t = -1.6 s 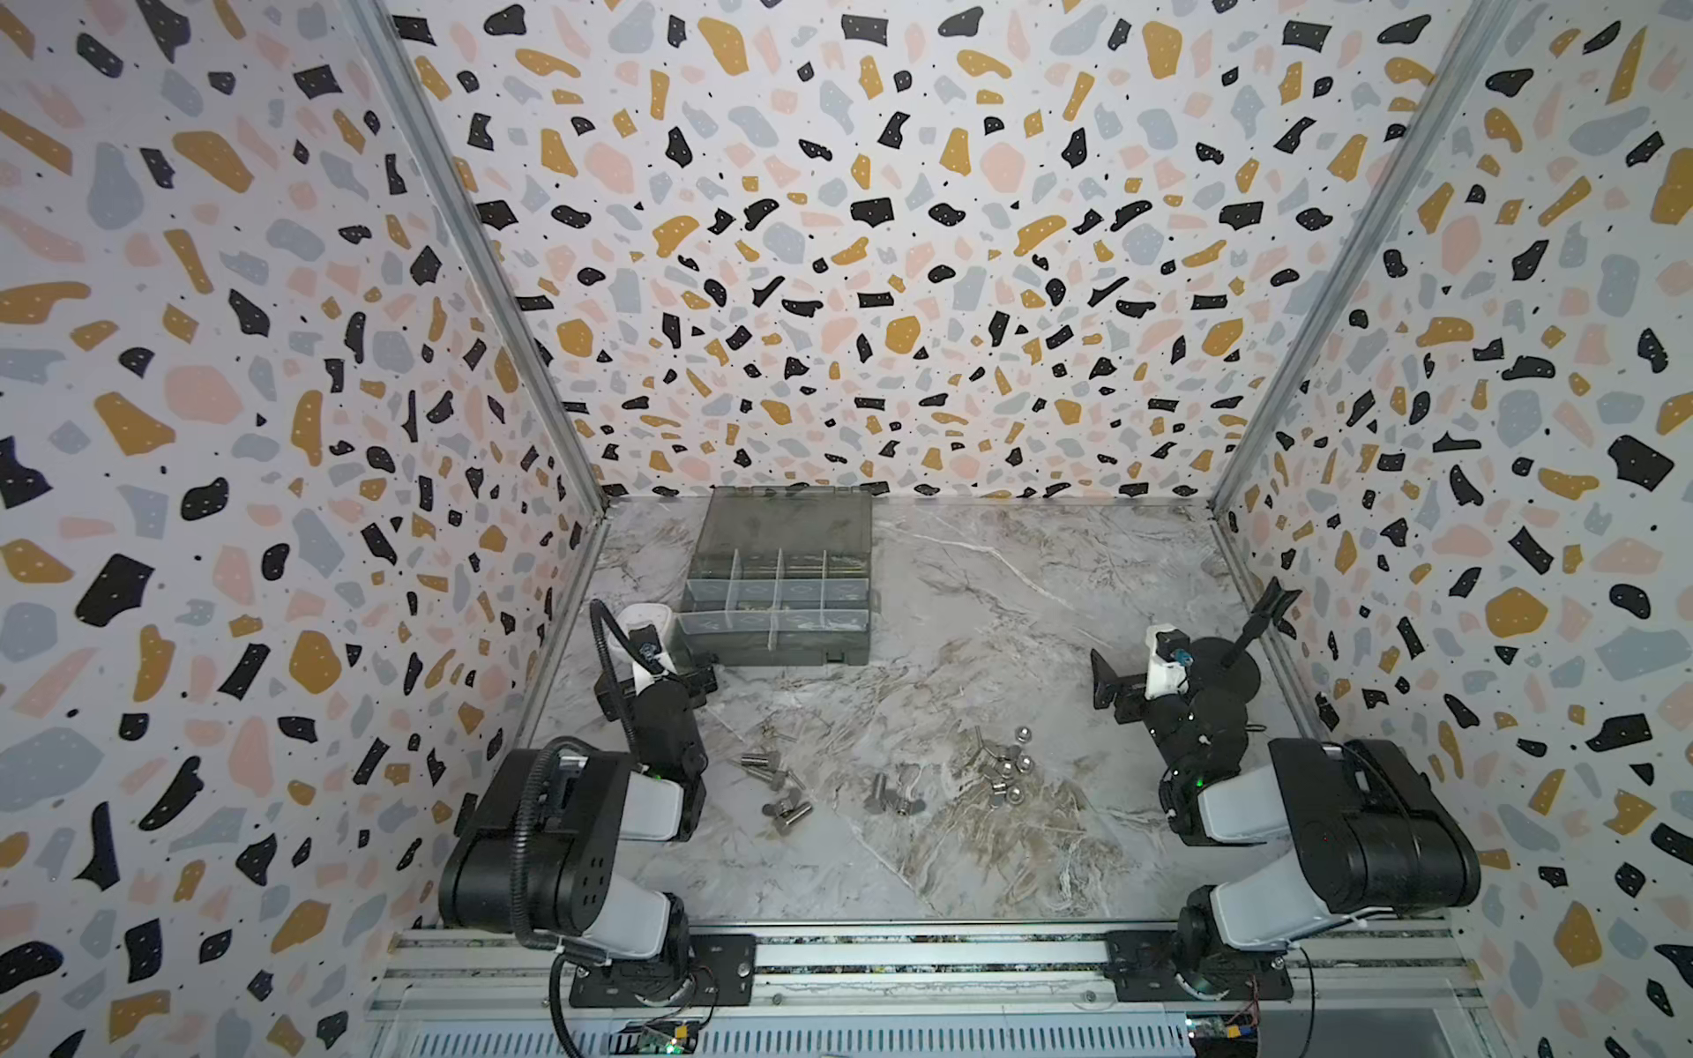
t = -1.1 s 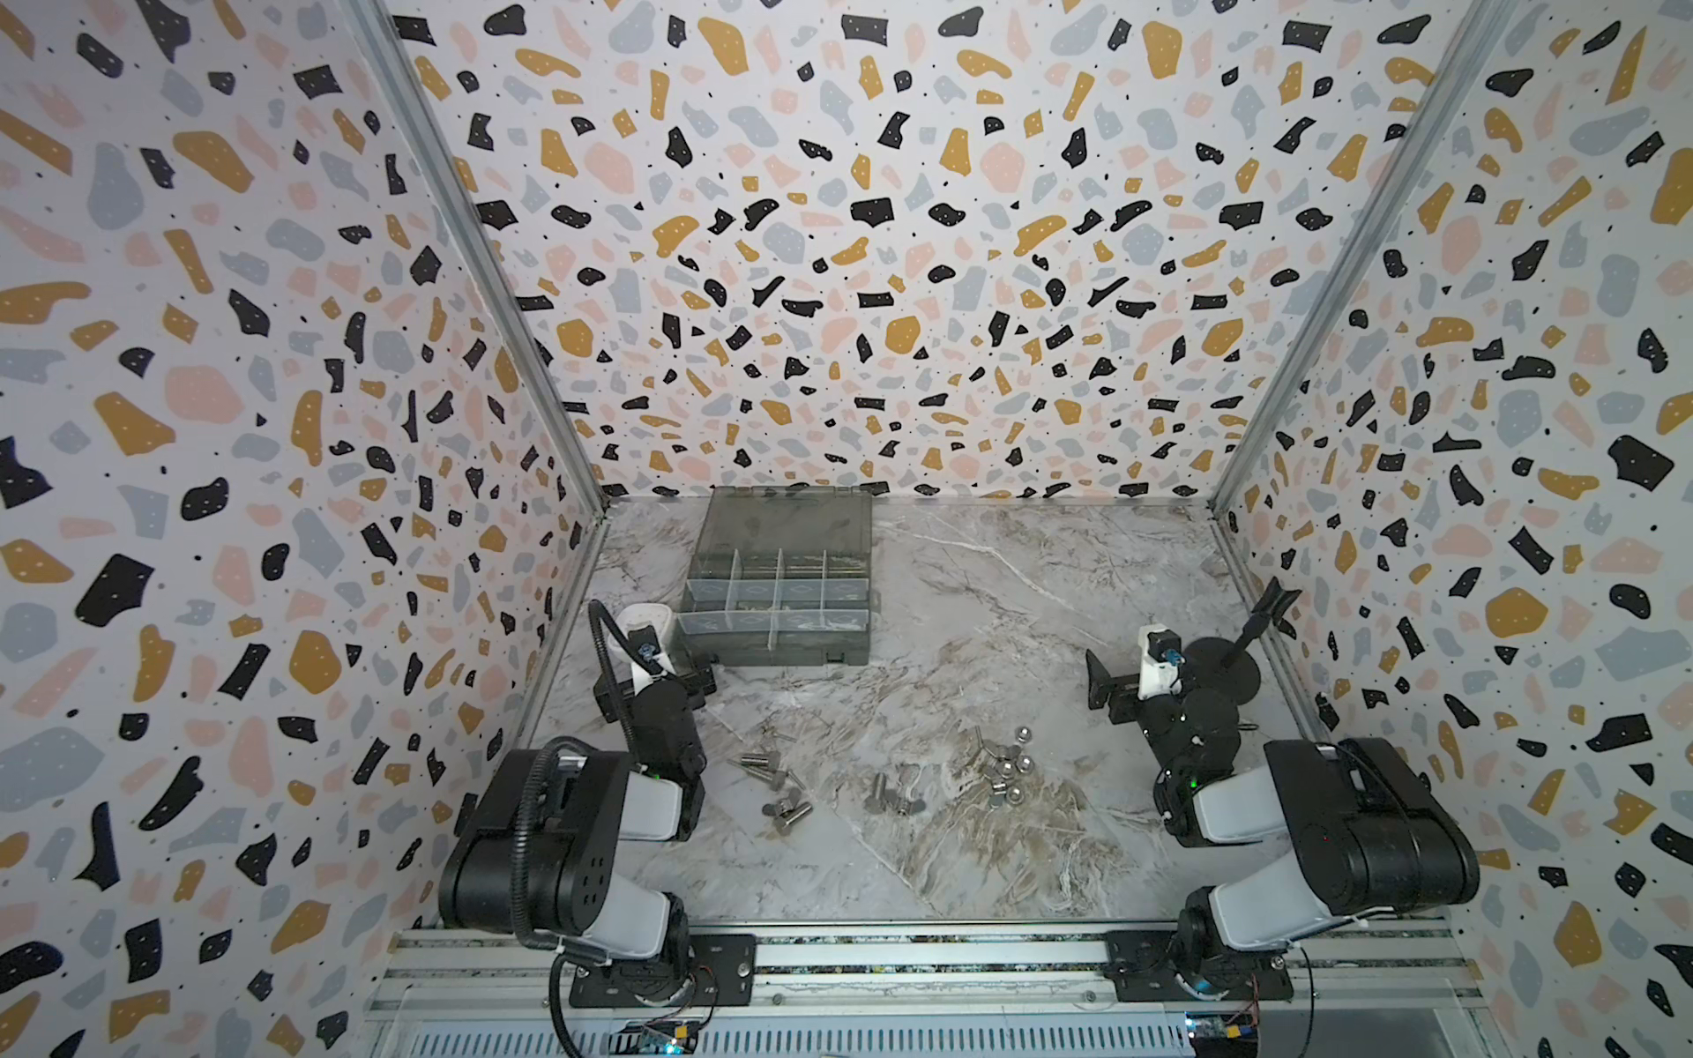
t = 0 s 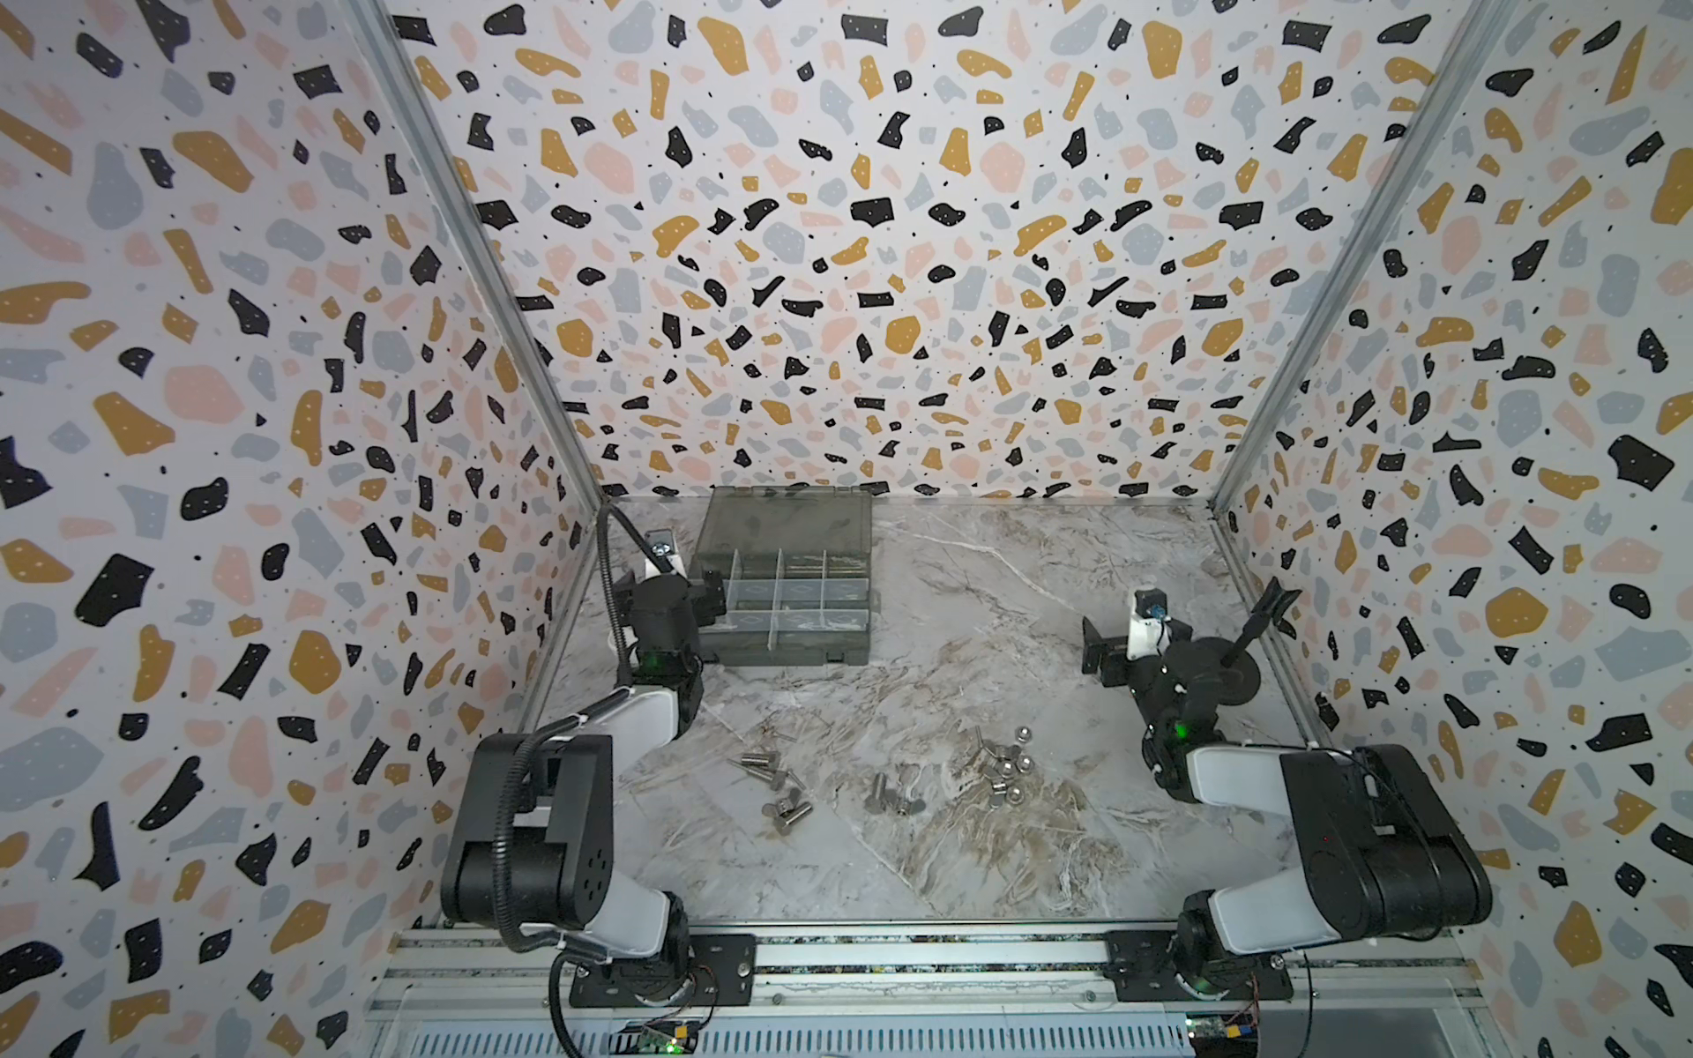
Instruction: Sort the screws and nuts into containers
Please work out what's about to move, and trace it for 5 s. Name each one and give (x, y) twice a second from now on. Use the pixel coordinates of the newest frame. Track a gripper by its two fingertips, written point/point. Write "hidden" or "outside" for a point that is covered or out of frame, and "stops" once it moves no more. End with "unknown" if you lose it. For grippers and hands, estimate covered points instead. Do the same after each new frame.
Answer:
grey compartment organizer box: (778, 577) (778, 577) (778, 577) (778, 577) (778, 577) (805, 574) (867, 588) (901, 601) (908, 611) stops
left gripper: (622, 587)/(720, 579) (652, 573)/(713, 577) (683, 559)/(707, 574) (688, 569)/(708, 584) (695, 586)/(711, 597) (718, 587)/(731, 600) (778, 600)/(791, 609) (812, 615)/(825, 624) (820, 630)/(834, 641) (824, 630)/(838, 642) (838, 592)/(851, 615)
right gripper: (1087, 669)/(1087, 622) (1044, 641)/(1040, 599) (1000, 613)/(993, 575) (992, 620)/(984, 583) (992, 624)/(984, 587) (992, 624)/(984, 587) (1006, 656)/(998, 621) (1022, 691)/(1015, 659) (1037, 724)/(1032, 695) (1039, 739)/(1034, 710) (1037, 743)/(1032, 716)

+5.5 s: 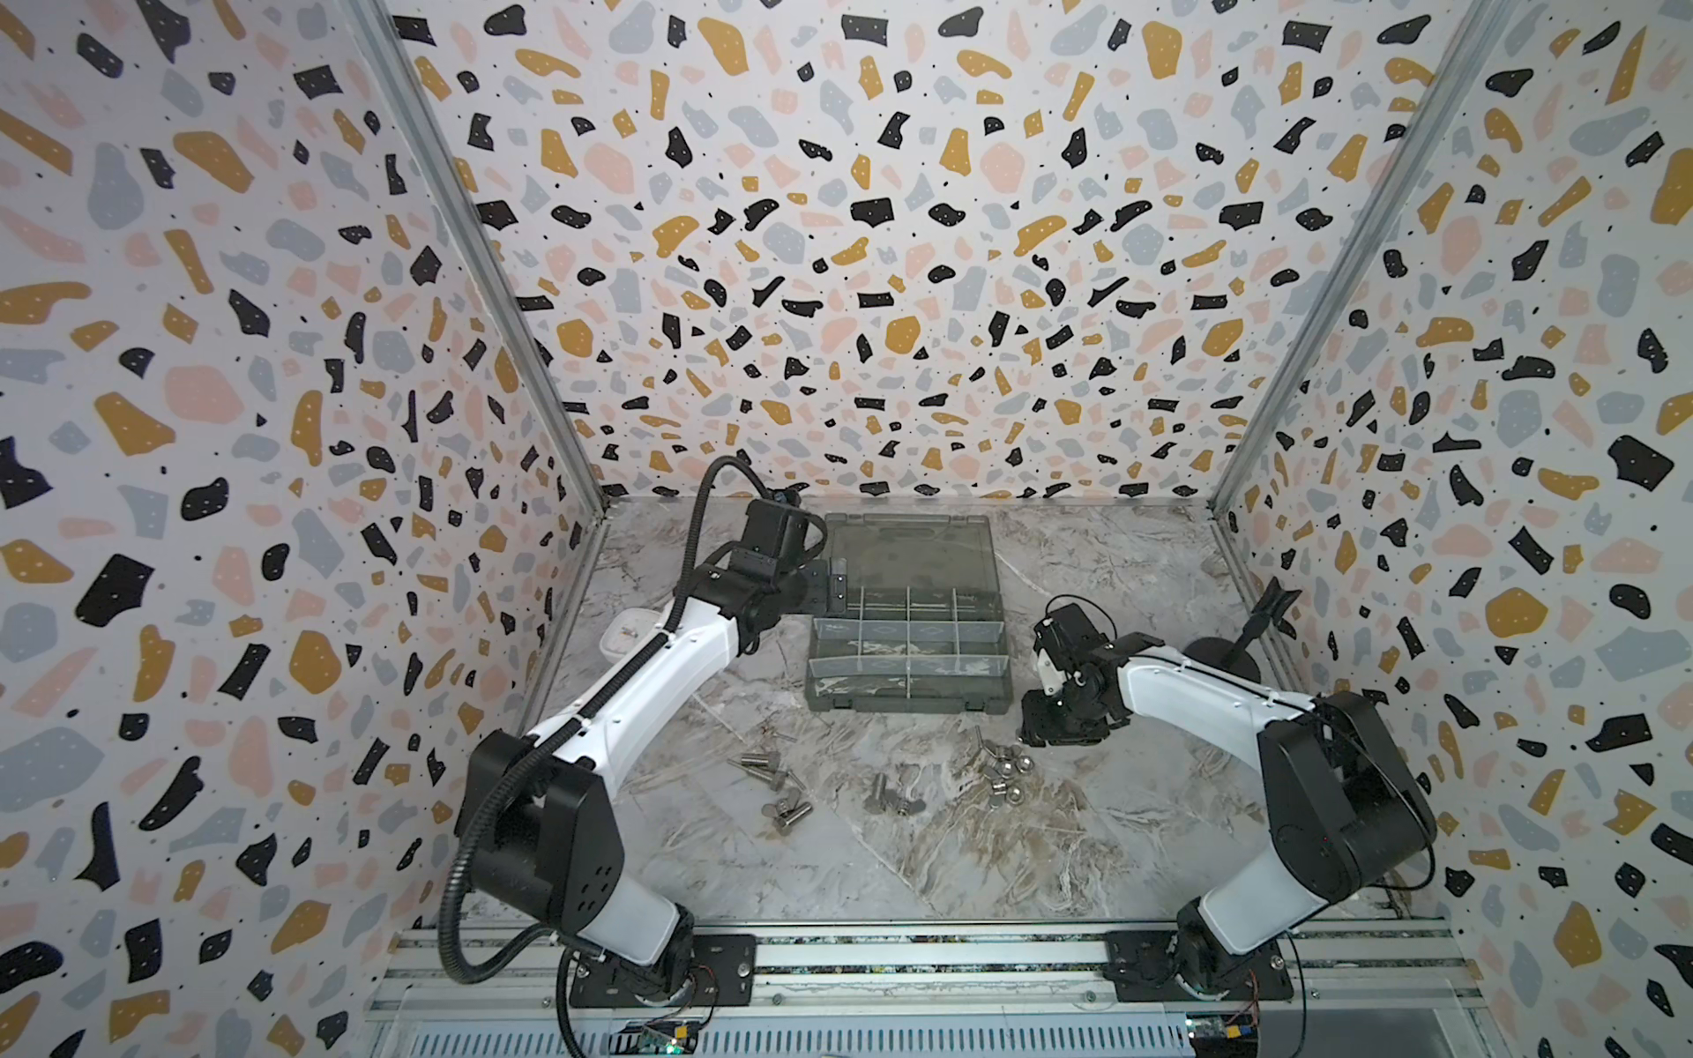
left gripper: (820, 566)/(828, 603) (854, 616)/(847, 655) (880, 657)/(859, 698) (891, 670)/(867, 710) (898, 660)/(875, 700) (903, 649)/(879, 692) (905, 643)/(881, 687) (909, 648)/(884, 691) (933, 684)/(907, 728) (962, 715)/(932, 758) (964, 717)/(934, 759)
right gripper: (1026, 743)/(1024, 722) (1020, 741)/(1017, 722) (1019, 739)/(1016, 726) (1019, 734)/(1015, 721) (1015, 695)/(1009, 682) (1002, 647)/(997, 637) (989, 645)/(983, 634) (995, 653)/(985, 639) (1021, 713)/(1012, 697) (1029, 771)/(1019, 755) (1023, 772)/(1016, 759)

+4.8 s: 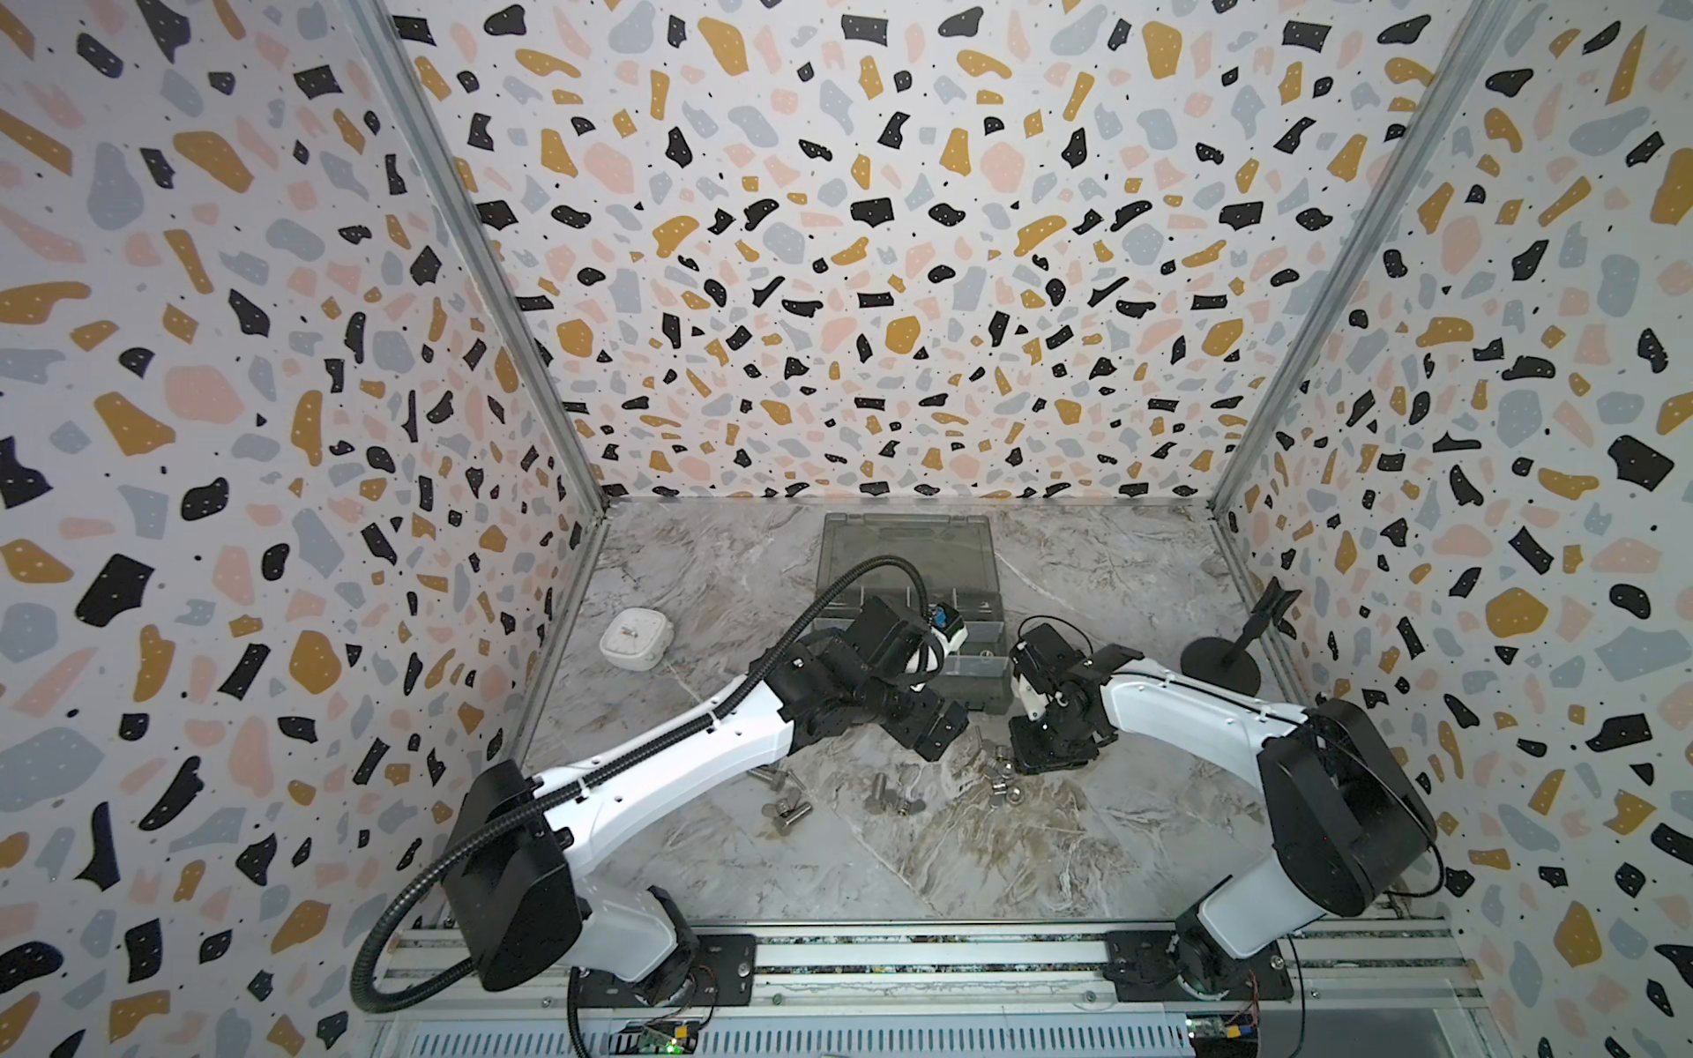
left gripper: (966, 717)/(934, 759) (963, 717)/(934, 759) (965, 717)/(935, 759) (968, 712)/(939, 755) (974, 697)/(944, 740) (968, 681)/(939, 723) (964, 692)/(932, 735) (960, 719)/(929, 763) (957, 740)/(925, 785) stops
right gripper: (1024, 772)/(1016, 756) (1021, 772)/(1016, 762) (1024, 743)/(1019, 732) (1024, 691)/(1019, 680) (1006, 657)/(1001, 646) (992, 647)/(986, 636) (999, 683)/(988, 671) (1013, 749)/(1001, 733) (1023, 802)/(1010, 784) stops

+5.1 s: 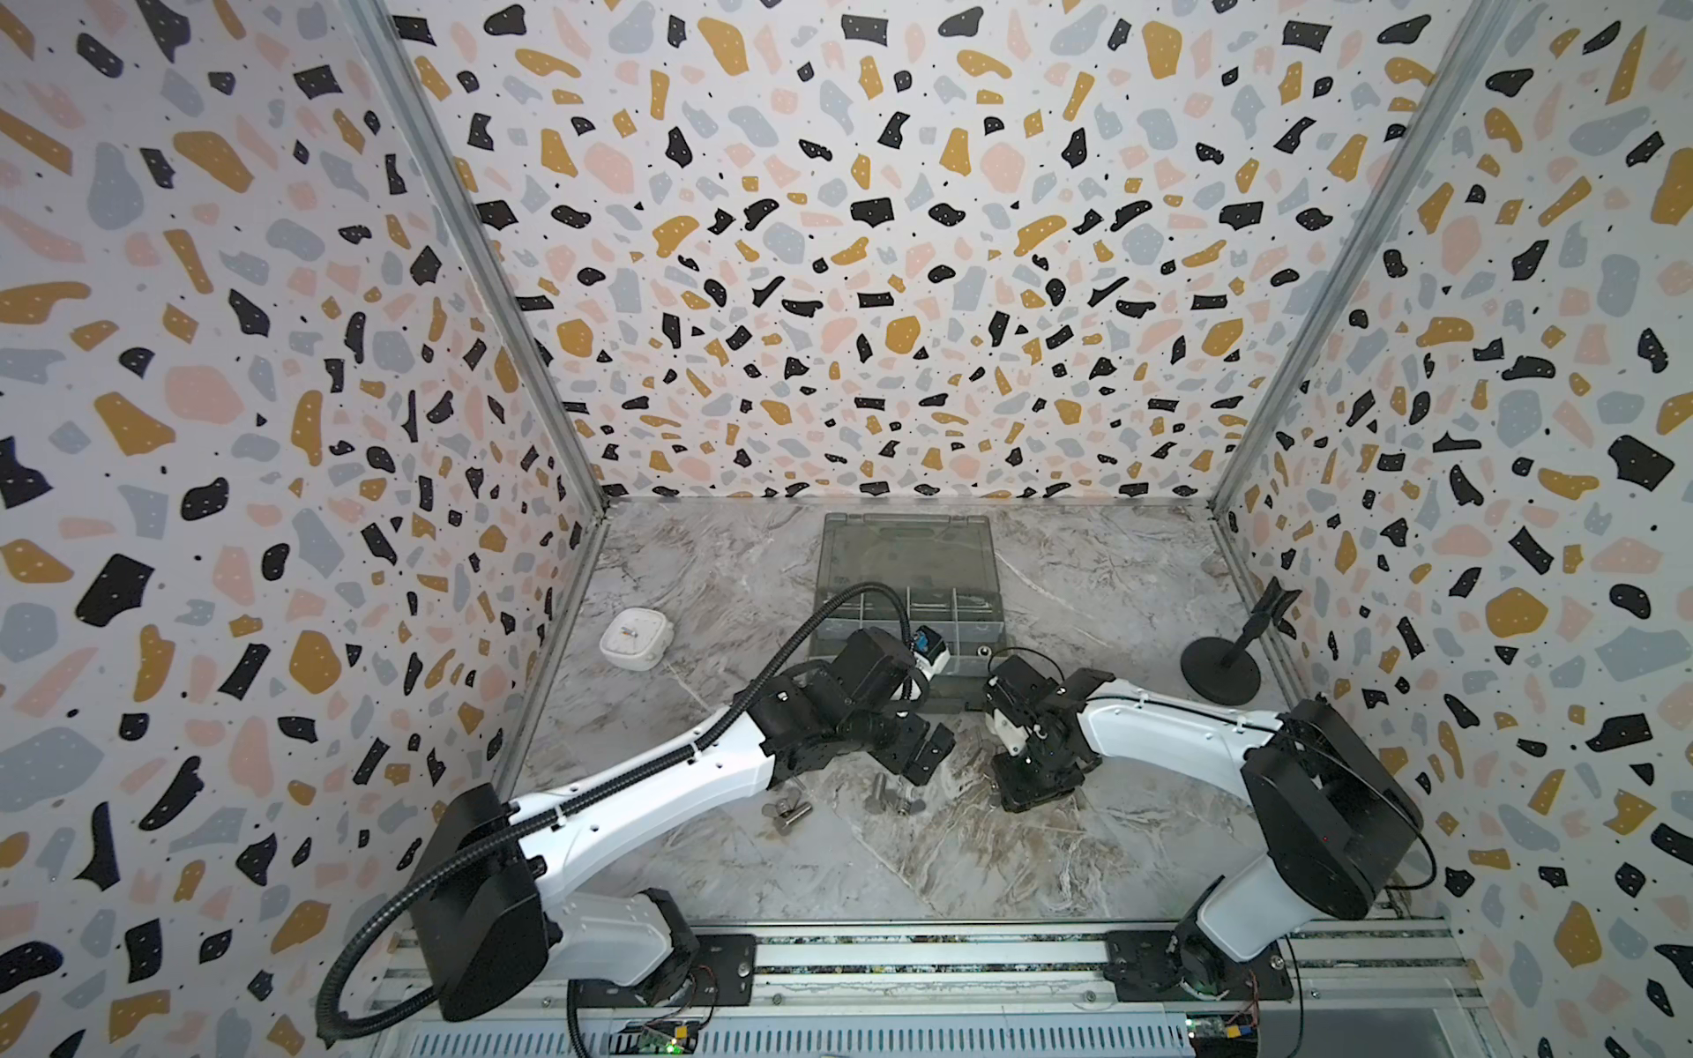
left gripper: (952, 738)/(920, 783) (950, 735)/(918, 780) (952, 733)/(920, 778) (971, 697)/(942, 741) (977, 662)/(948, 705) (969, 664)/(941, 707) (959, 685)/(932, 727) (968, 717)/(936, 759) stops
right gripper: (1011, 809)/(1003, 796) (1008, 804)/(1003, 793) (1005, 780)/(1000, 770) (1000, 698)/(995, 688) (994, 664)/(988, 653) (993, 656)/(985, 644) (1004, 675)/(994, 660) (1017, 743)/(1005, 725) (1019, 785)/(1007, 768) (1011, 789)/(1002, 773) (1002, 783)/(996, 771)

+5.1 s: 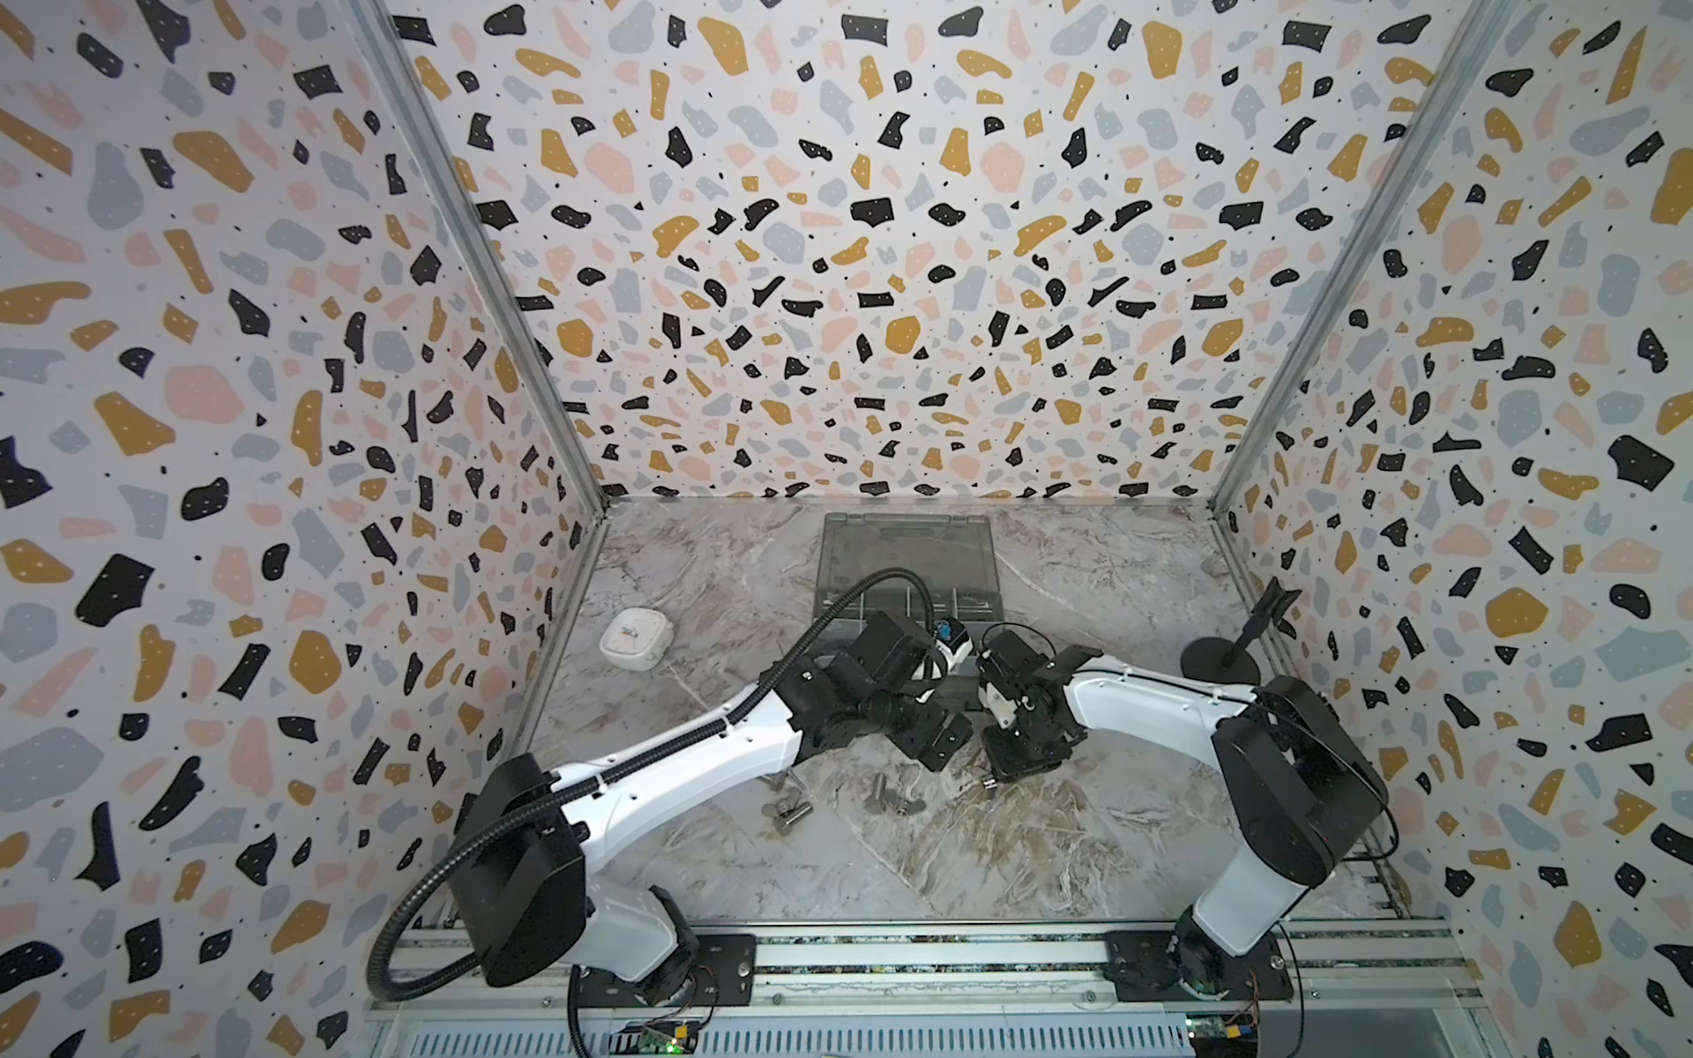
left gripper: (971, 727)/(936, 770) (965, 718)/(932, 760) (954, 689)/(927, 732) (947, 665)/(918, 707) (929, 656)/(903, 699) (912, 671)/(890, 717) (880, 692)/(868, 741) (852, 707)/(845, 755) (846, 718)/(841, 762) (857, 714)/(852, 756) (883, 683)/(877, 720)
right gripper: (1000, 780)/(995, 770) (998, 758)/(992, 748) (991, 694)/(983, 683) (981, 647)/(975, 636) (977, 643)/(968, 629) (974, 663)/(957, 635) (988, 706)/(964, 671) (979, 725)/(955, 691) (977, 734)/(954, 704) (992, 738)/(971, 712) (1014, 755)/(998, 737)

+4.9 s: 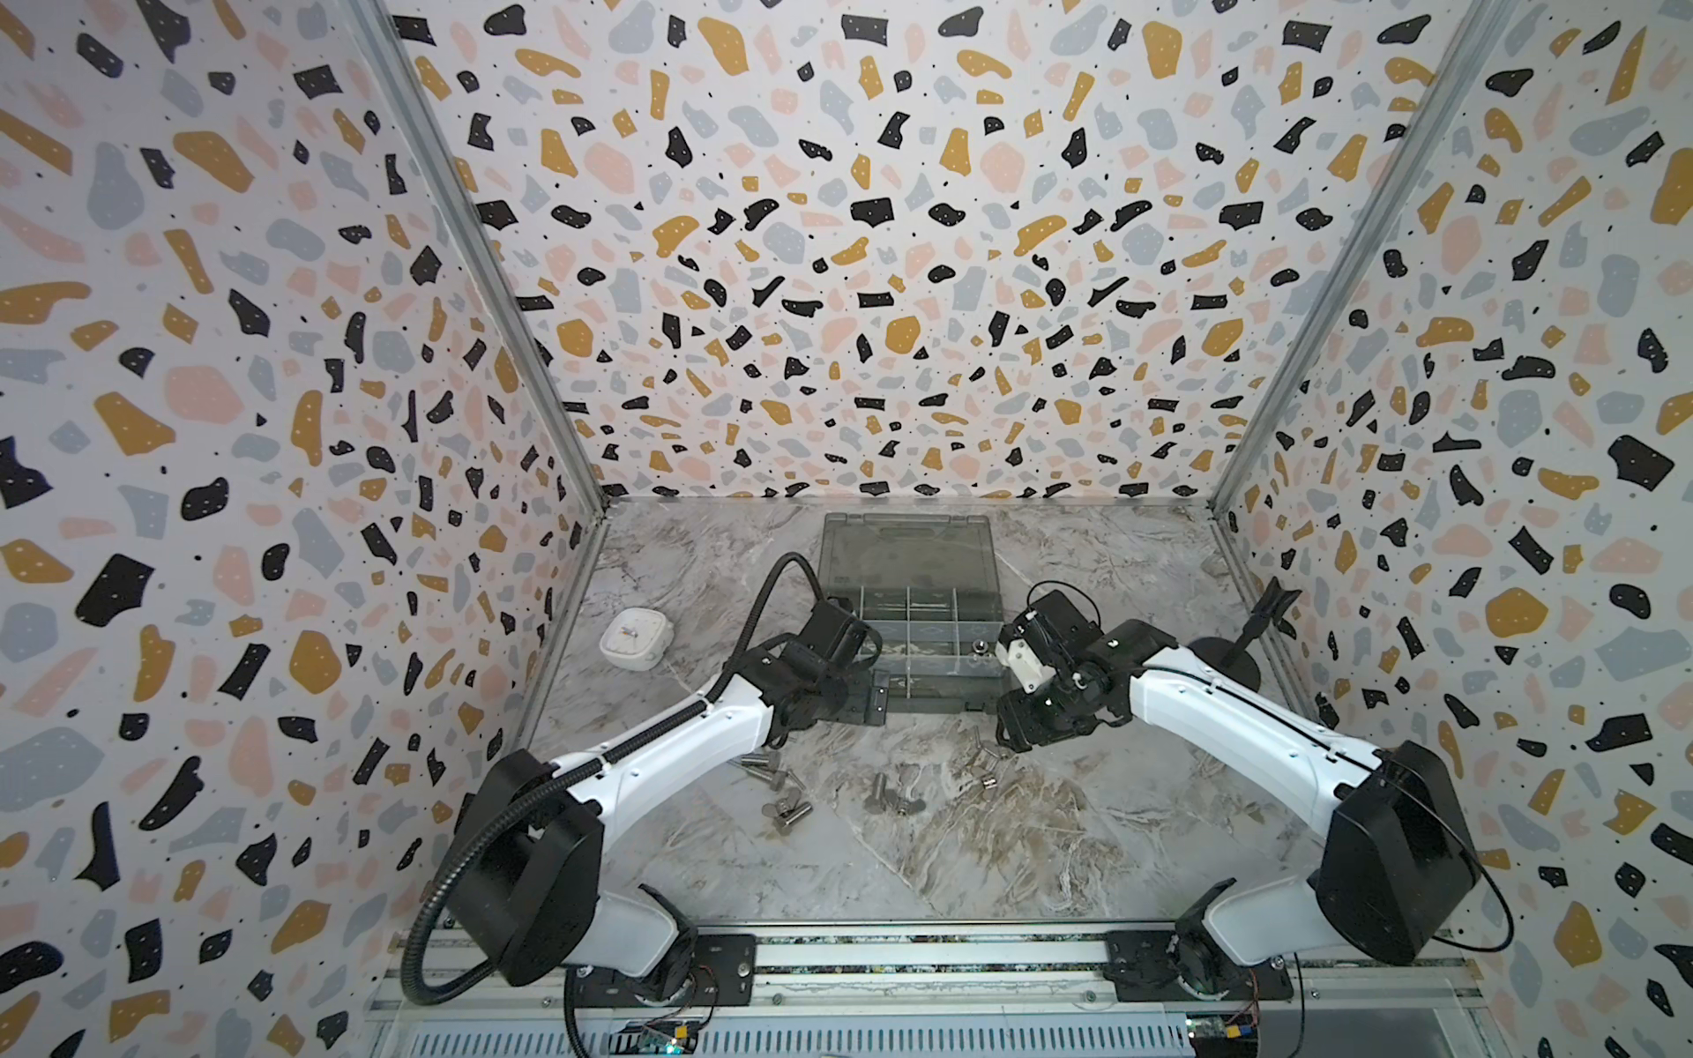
left gripper: (884, 688)/(878, 725) (878, 667)/(870, 701) (876, 667)/(868, 701) (865, 668)/(857, 704) stops

